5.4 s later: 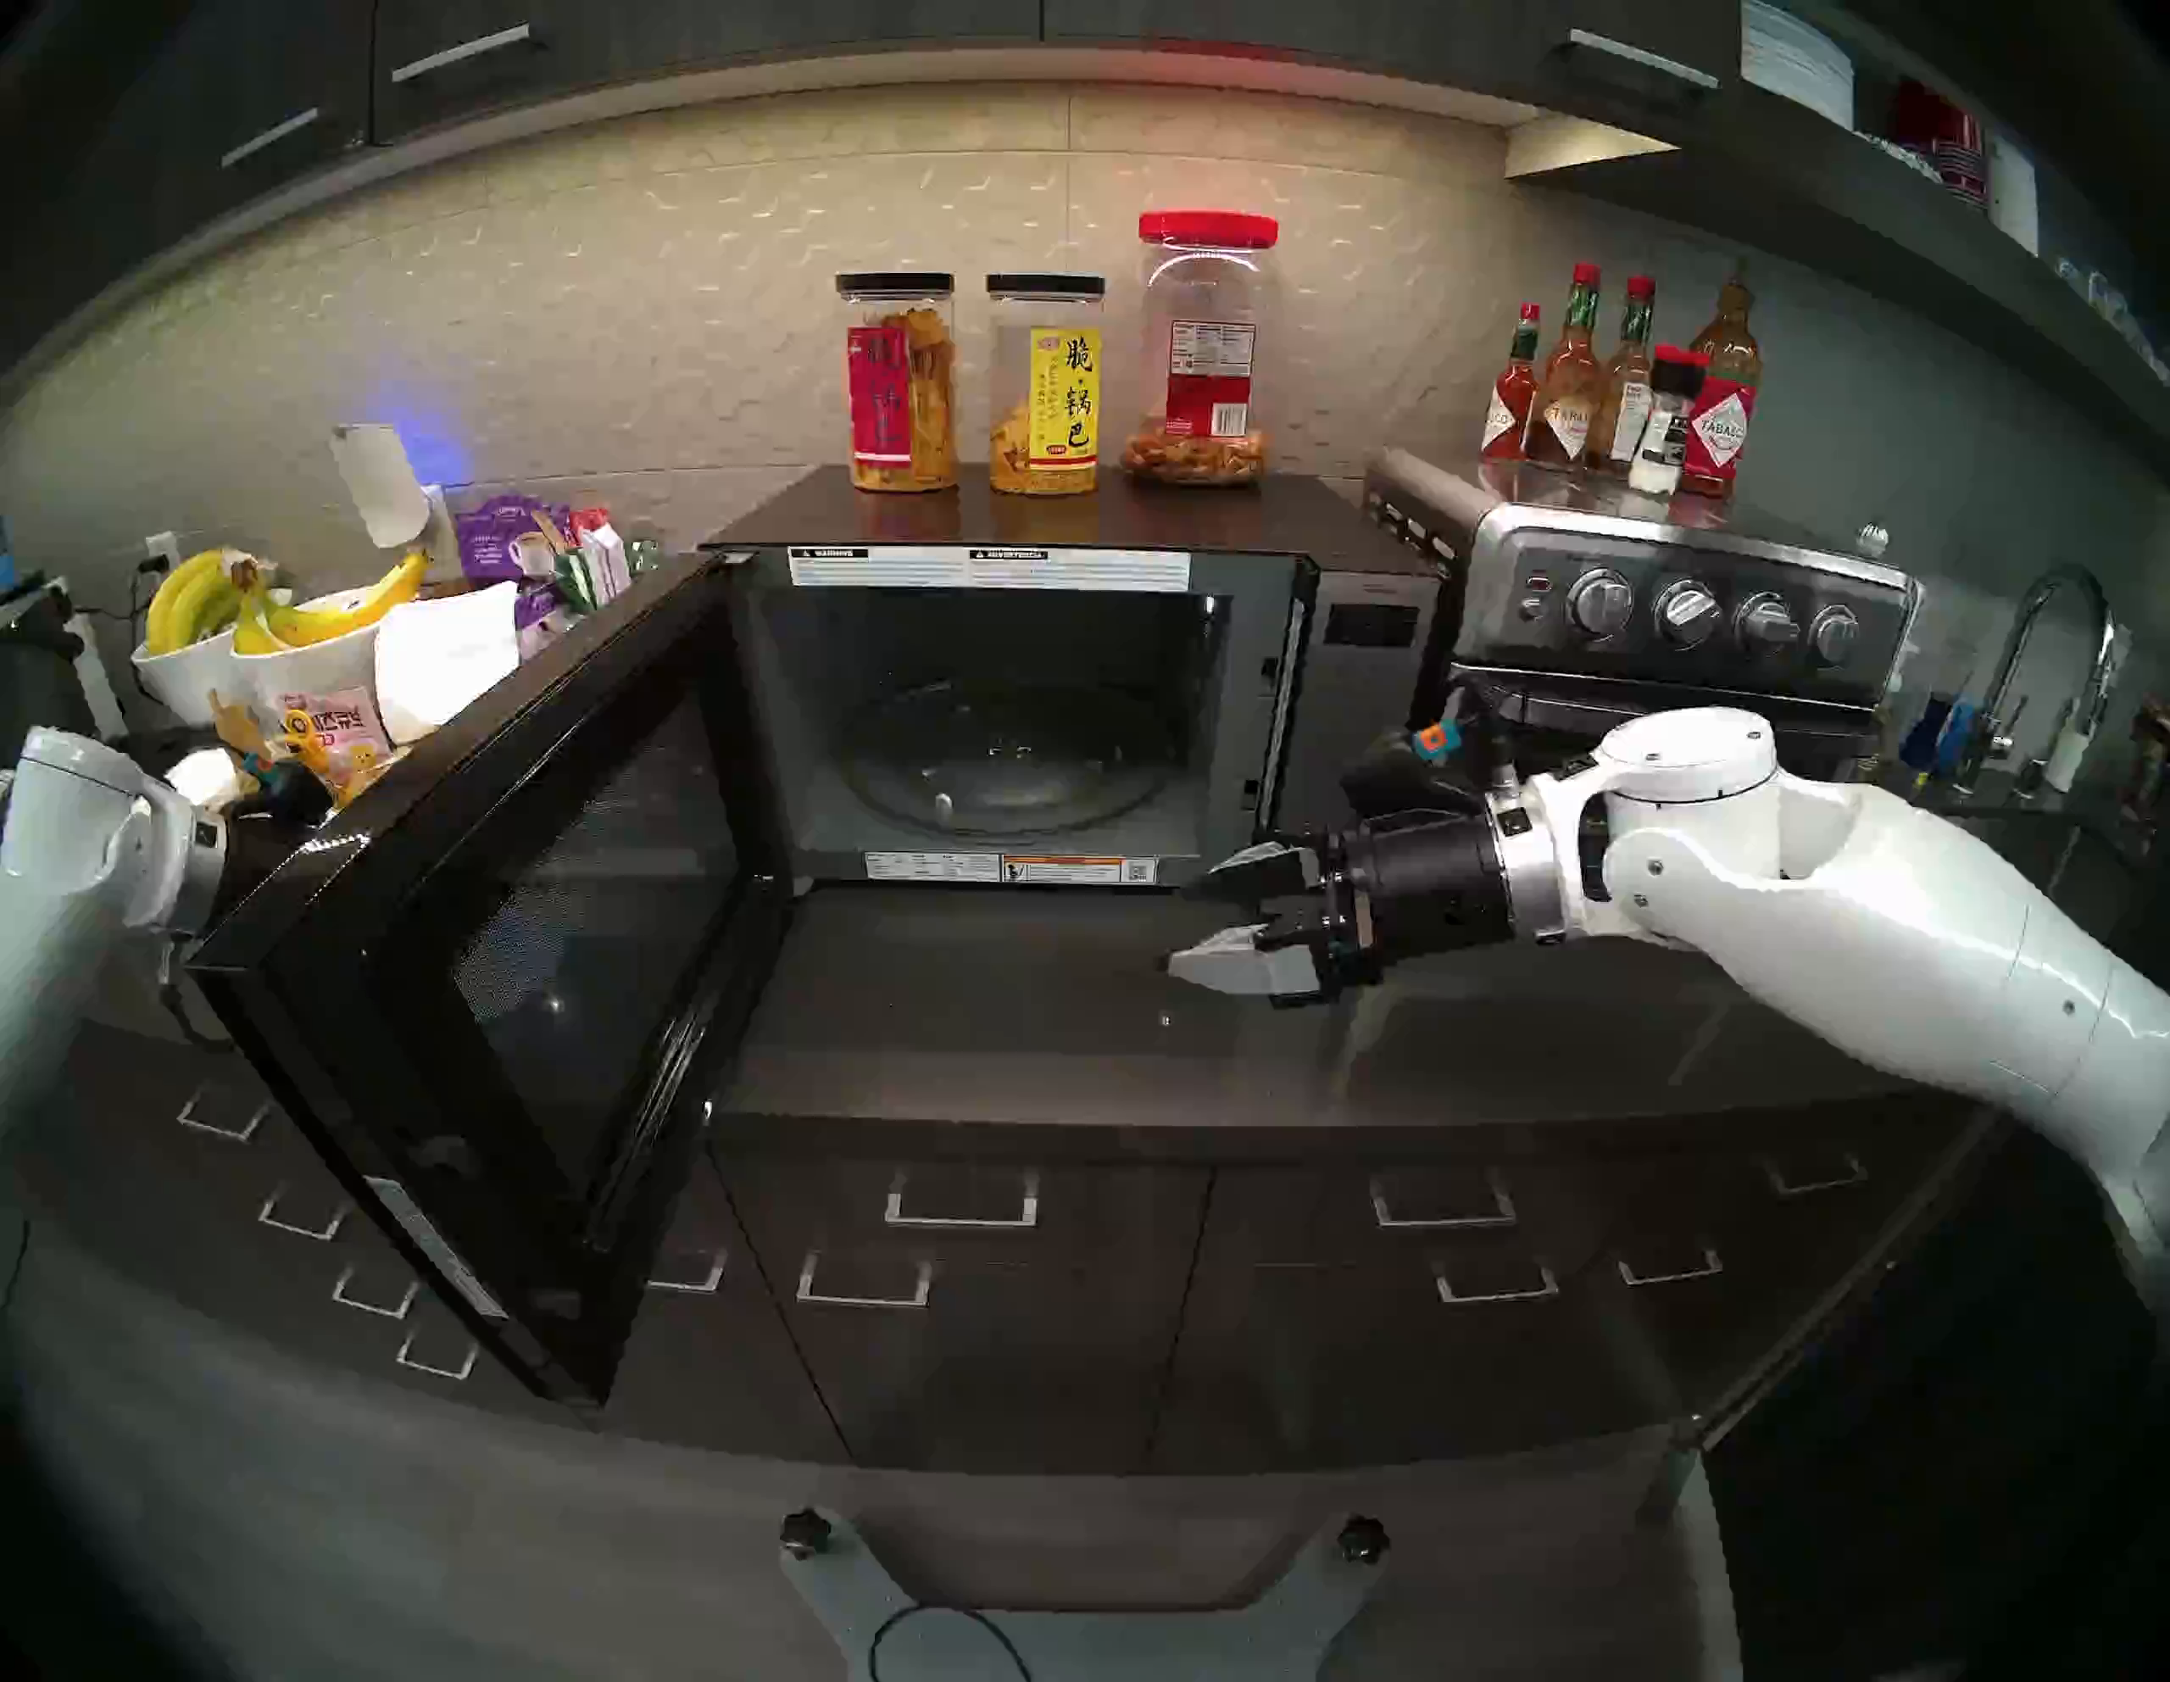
light blue bowl: (488, 960) (452, 911) (423, 857) (406, 798) (398, 741) (389, 686) (376, 636) (368, 587) (376, 536) (407, 488) (498, 465)
robot's left gripper: (440, 926)/(442, 926) (399, 881)/(401, 881) (379, 826)/(382, 827) (368, 765)/(370, 766) (359, 702)/(361, 703) (343, 638)/(345, 638) (325, 579)/(328, 579) (318, 541)/(320, 541) (329, 492)/(332, 492) (355, 441)/(357, 441) (451, 417)/(453, 418)

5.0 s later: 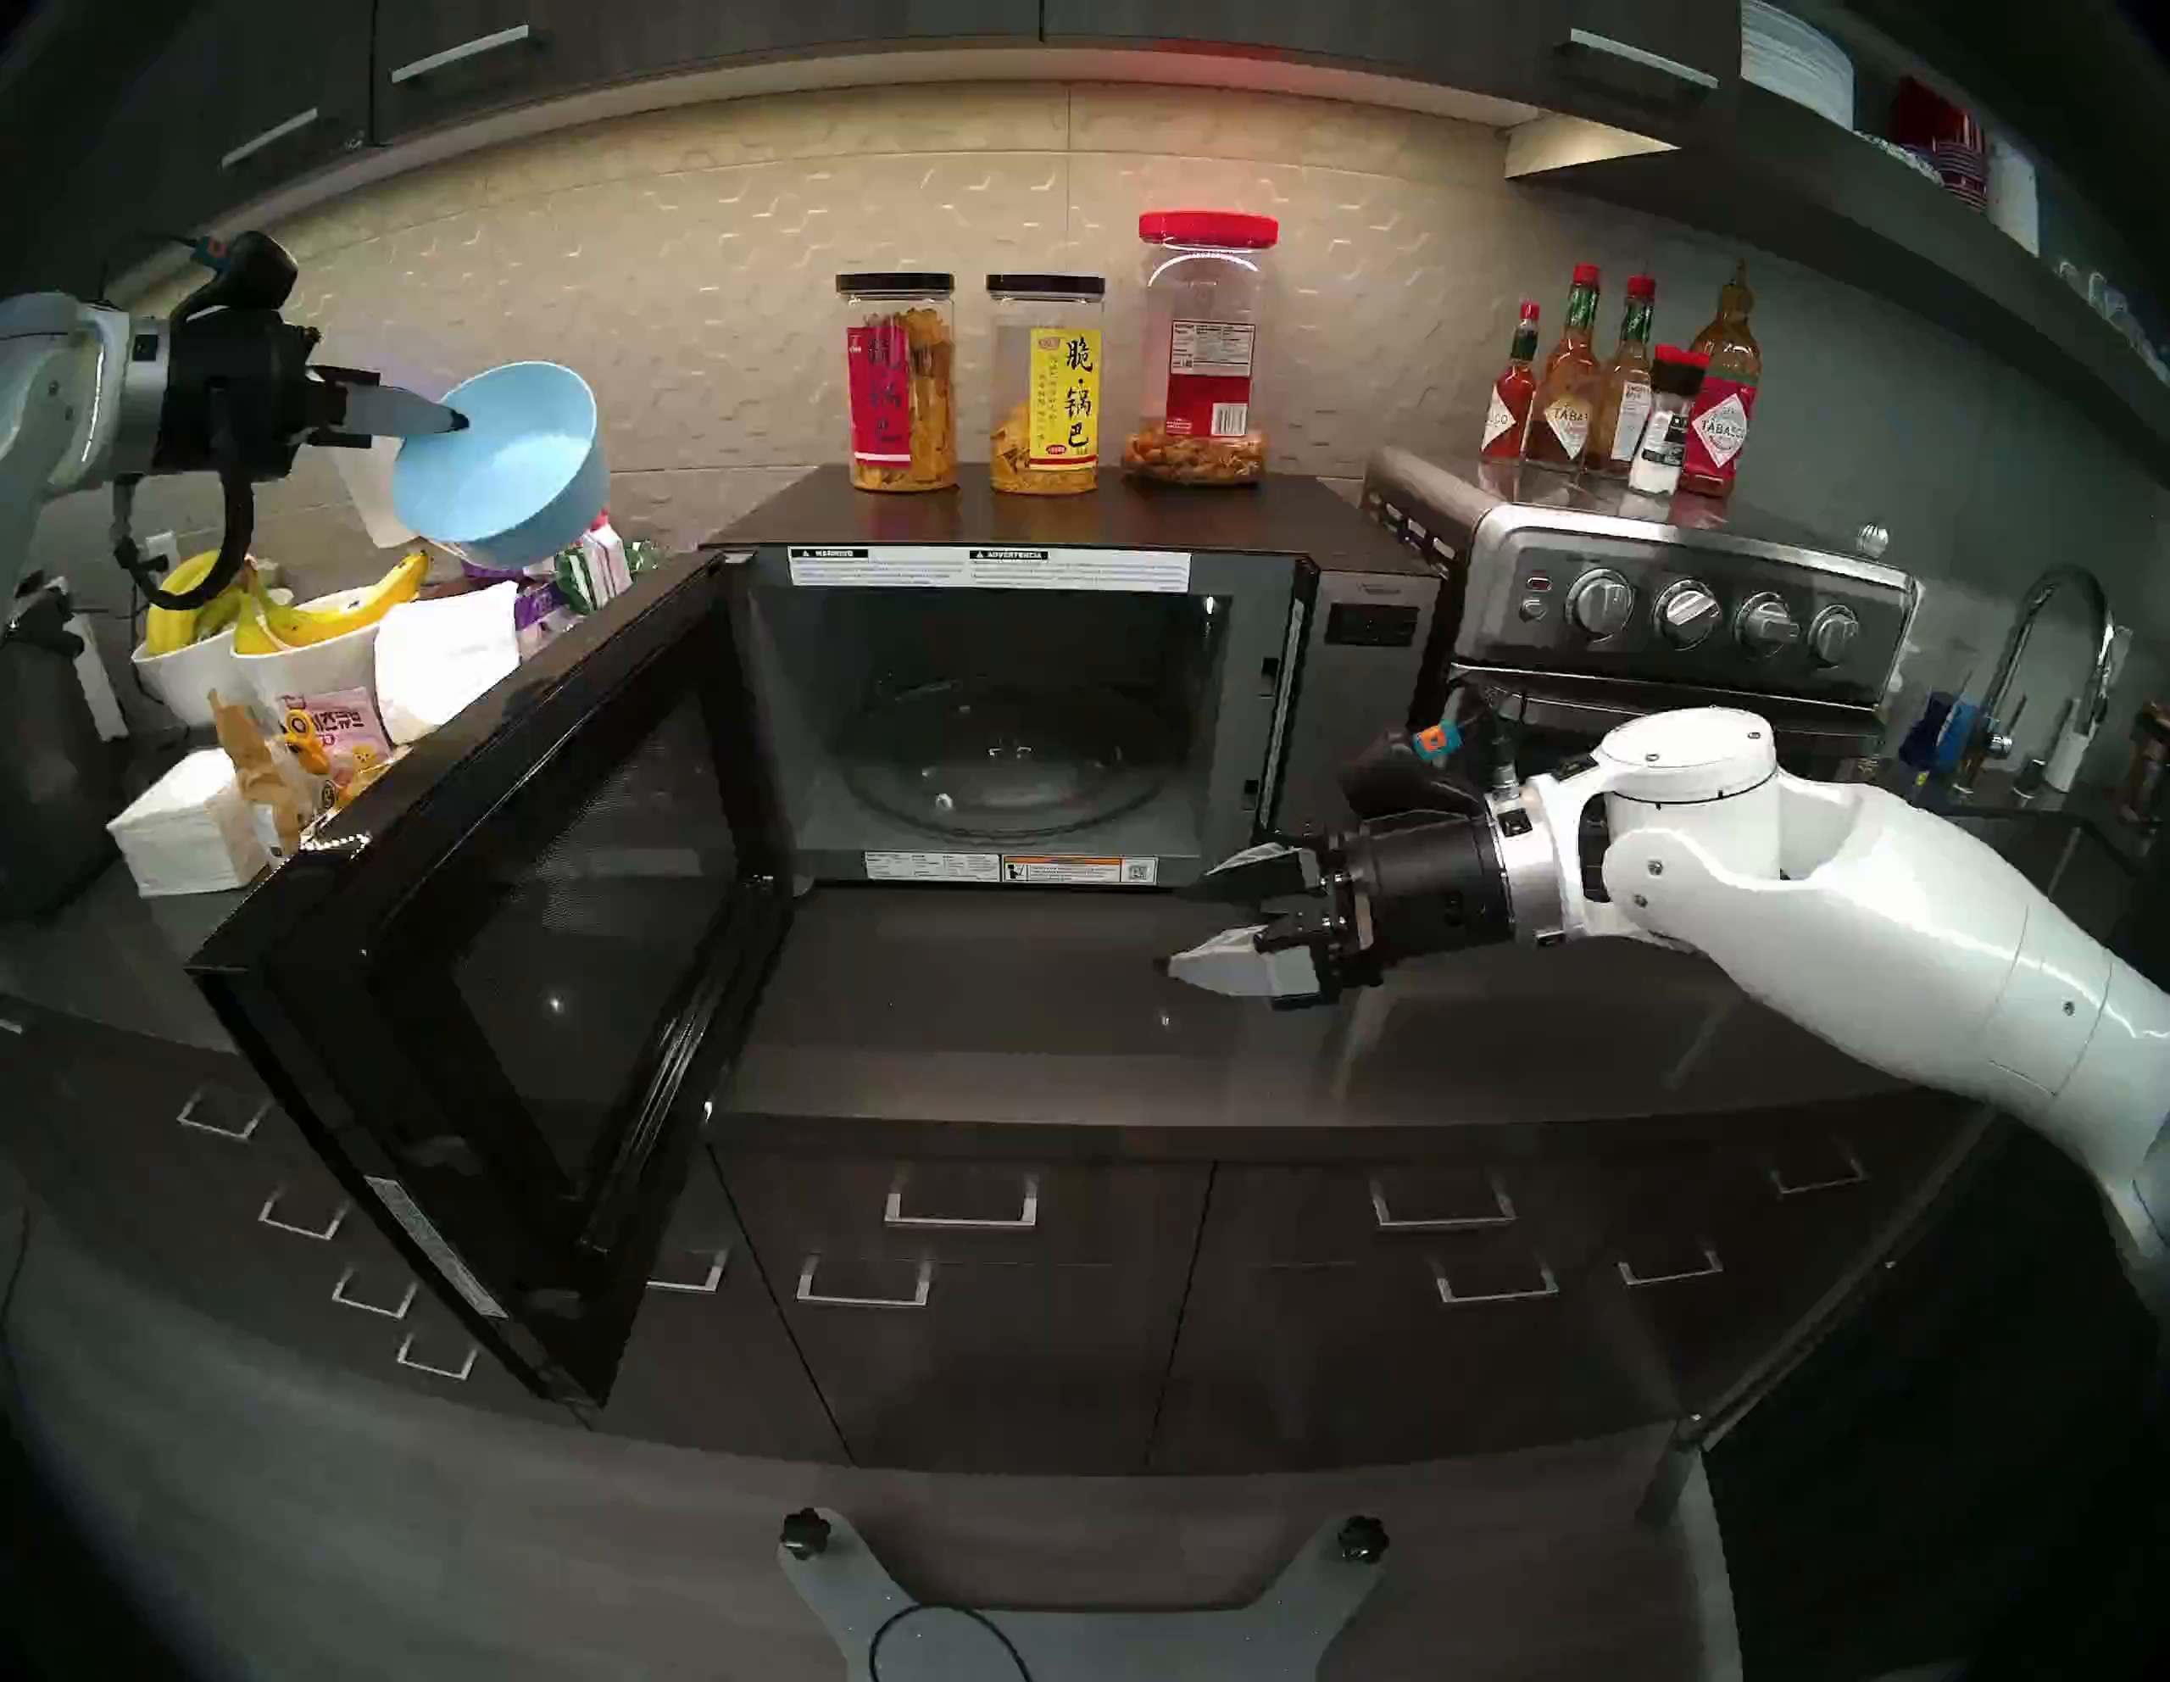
light blue bowl: (498, 465) (576, 420) (661, 393) (763, 404) (825, 434) (887, 464) (946, 503) (999, 574) (1048, 637) (1084, 669) (1105, 688)
robot's left gripper: (451, 417)/(453, 418) (521, 379)/(523, 379) (605, 355)/(607, 355) (714, 363)/(716, 363) (780, 389)/(782, 389) (837, 390)/(839, 390) (926, 441)/(928, 441) (989, 493)/(991, 493) (1024, 584)/(1026, 584) (1056, 628)/(1058, 628) (1092, 633)/(1094, 632)

